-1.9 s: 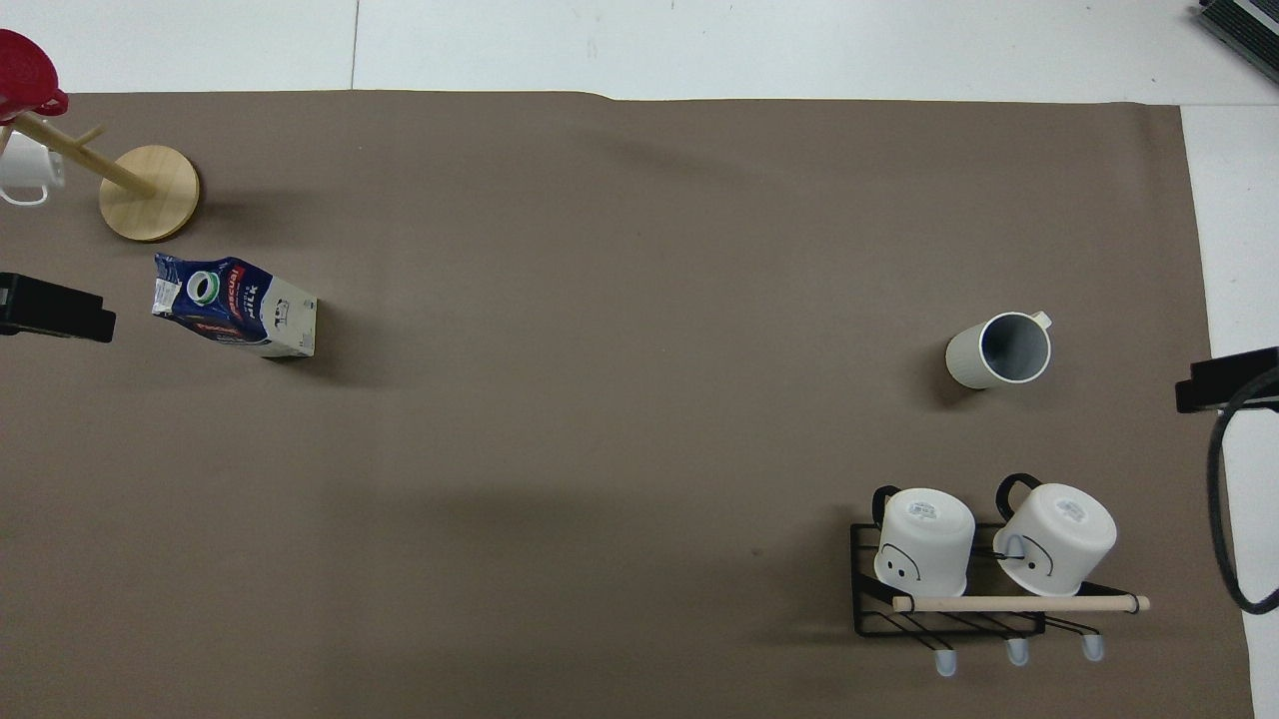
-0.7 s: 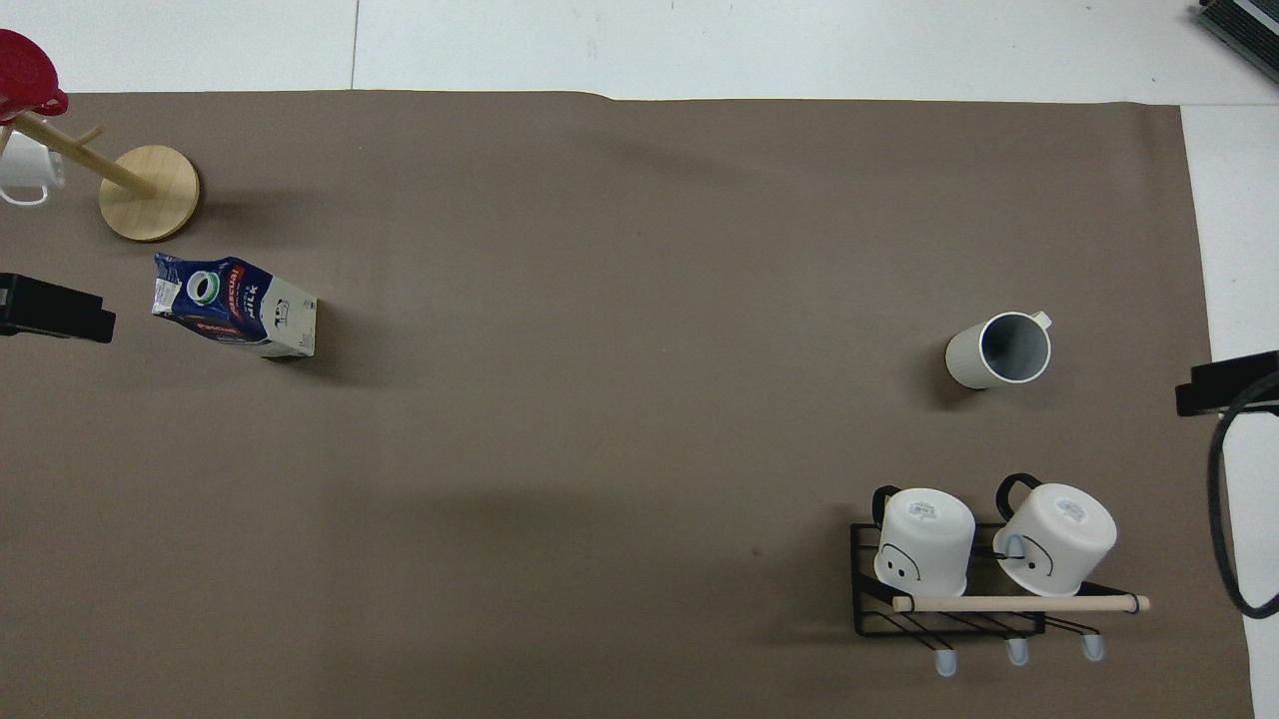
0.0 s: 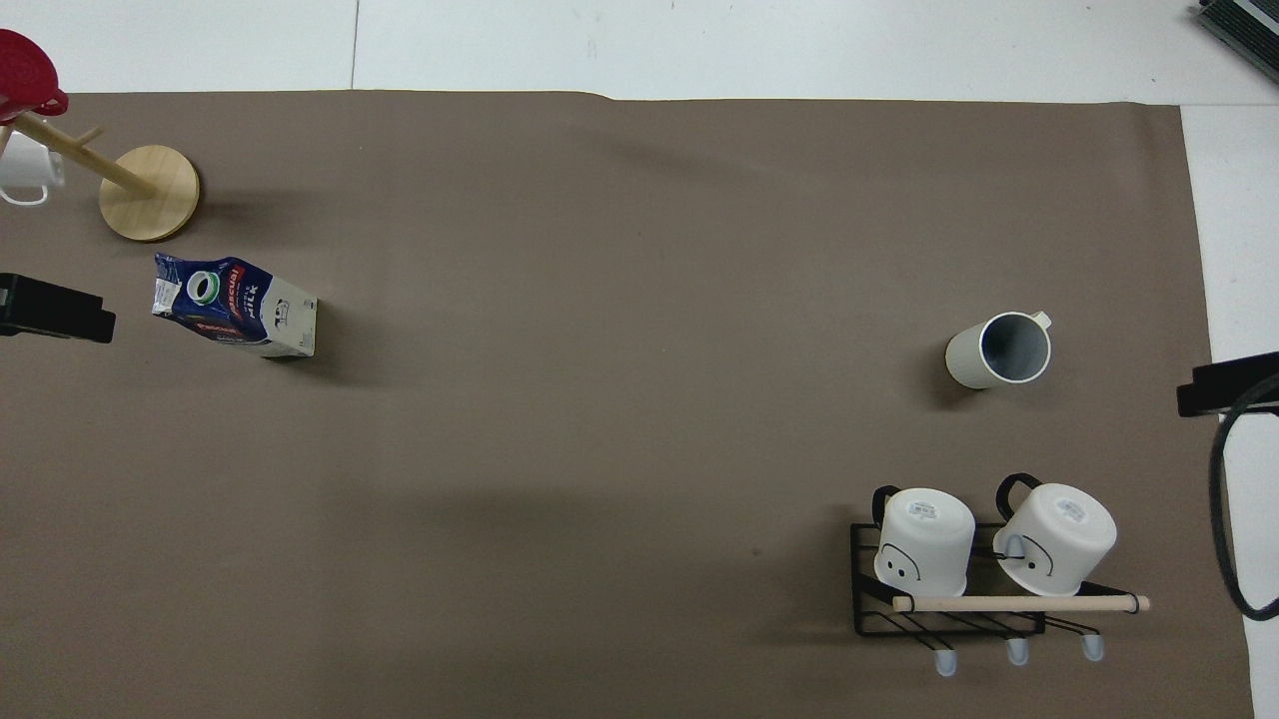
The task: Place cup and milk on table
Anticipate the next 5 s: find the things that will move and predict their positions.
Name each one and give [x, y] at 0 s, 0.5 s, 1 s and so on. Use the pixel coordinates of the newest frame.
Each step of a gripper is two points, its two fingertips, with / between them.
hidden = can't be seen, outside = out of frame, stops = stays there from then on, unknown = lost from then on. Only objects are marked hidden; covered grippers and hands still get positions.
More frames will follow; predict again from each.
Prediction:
white cup with grey inside: [999, 350] [999, 350] [999, 350] [999, 350] [999, 350] [999, 350] [999, 350] [1000, 351] [1002, 356] [999, 346] [962, 326]
robot's right gripper: outside/[1190, 399] outside/[1198, 398] [1272, 374]/[1152, 367] [1119, 334]/[1024, 332] [1045, 356]/[966, 355] [1019, 363]/[945, 362] [1010, 366]/[941, 369] [984, 368]/[959, 370] [974, 369]/[970, 369] [974, 365]/[971, 366] [951, 340]/[947, 342]

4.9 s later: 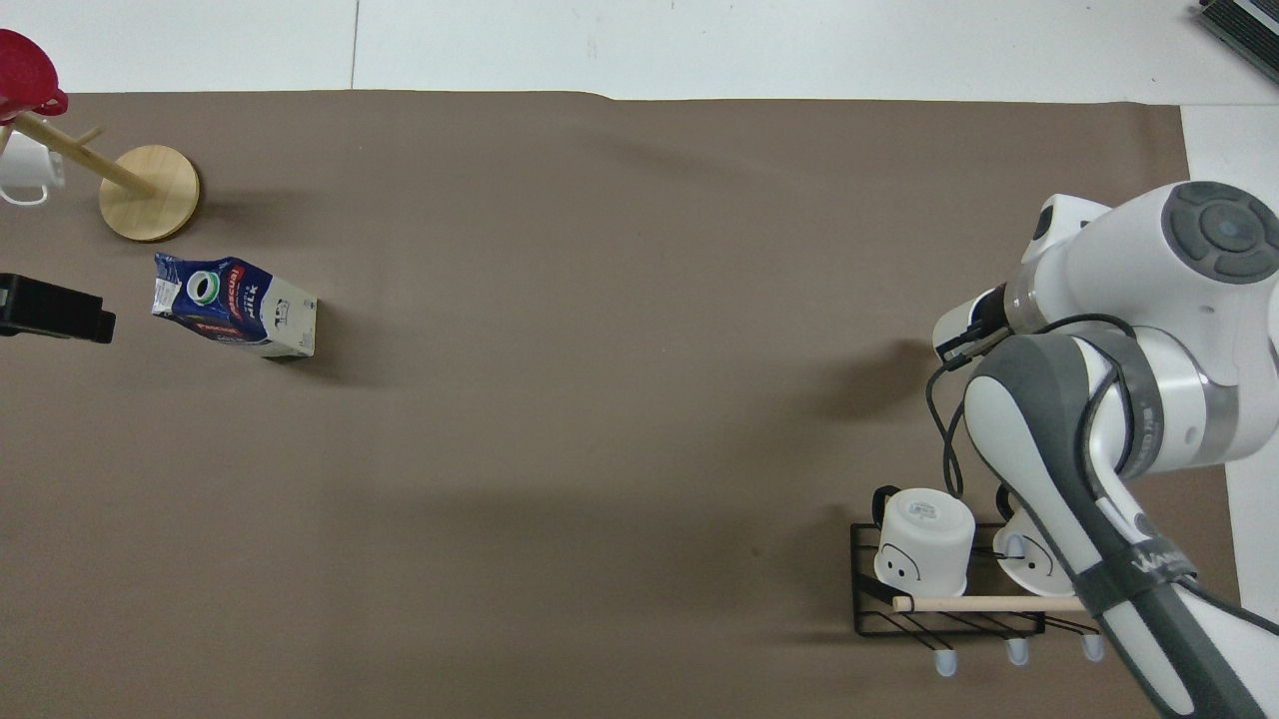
white cup with grey inside: [985, 326] [876, 328] hidden hidden [669, 359] stops
robot's left gripper: [90, 323]/outside [90, 323]/outside [90, 323]/outside [90, 323]/outside [91, 323]/outside [91, 322]/outside [90, 317]/outside [98, 294]/outside [138, 261]/[22, 250] [180, 265]/[81, 258] [225, 284]/[136, 278]
robot's right gripper: [962, 346]/[958, 348] [849, 334]/[845, 336] [726, 362]/[722, 363] [657, 364]/[653, 366] [646, 369]/[642, 371] [643, 377]/[637, 380] [672, 358]/[617, 388] [776, 348]/[694, 379] [930, 329]/[835, 347] [1109, 351]/[1005, 349] [1206, 359]/[1102, 342]

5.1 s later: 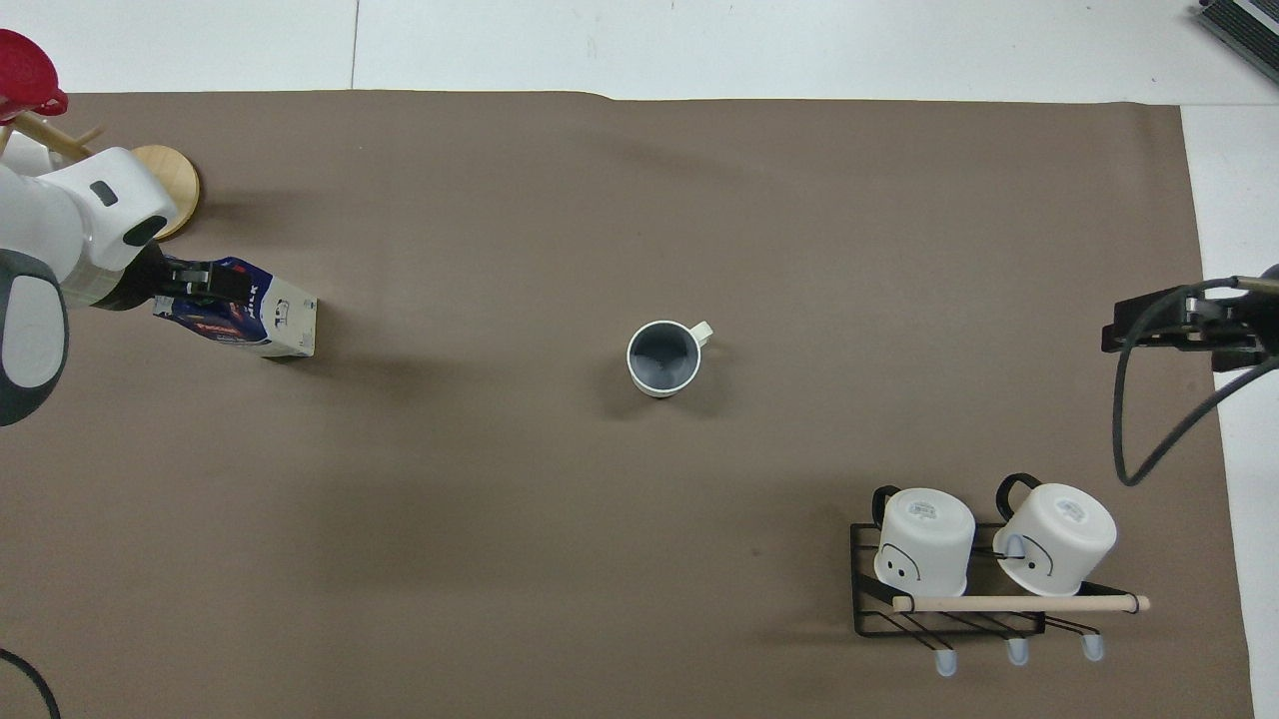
blue and white milk carton: [238, 308] [236, 310] [256, 303] [412, 332] [523, 359] [550, 362] [560, 353] [569, 346] stops
robot's left gripper: [230, 289]/[142, 283] [219, 288]/[168, 284] [227, 282]/[185, 278] [408, 308]/[369, 307] [526, 345]/[489, 346] [550, 349]/[513, 349] [555, 342]/[518, 342] [567, 333]/[530, 334] [590, 327]/[513, 331] [542, 323]/[448, 329] [374, 326]/[269, 319]
robot's right gripper: [1214, 357]/[1109, 339] outside/[1193, 325] outside/[1244, 359] outside/[1194, 370] stops

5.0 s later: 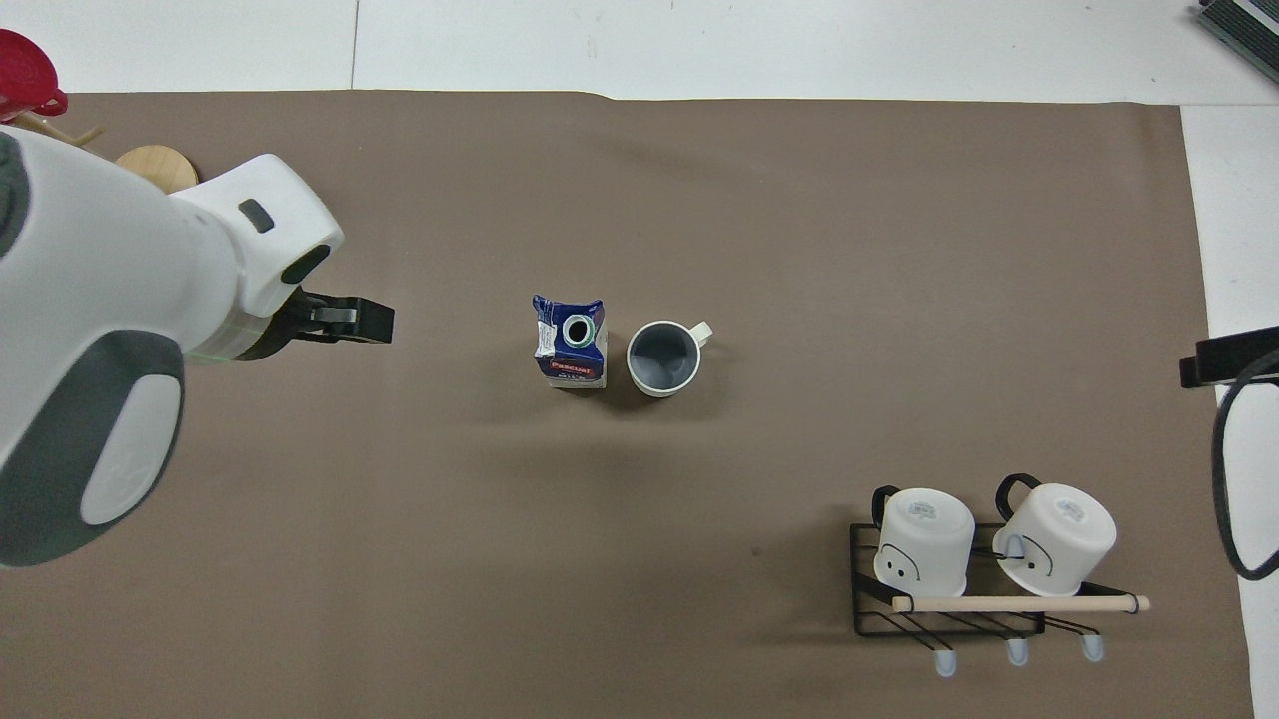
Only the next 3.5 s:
robot's left gripper: [364, 325]/[258, 318] [188, 316]/[72, 301] [115, 306]/outside [93, 298]/outside [87, 301]/outside [87, 311]/outside stops

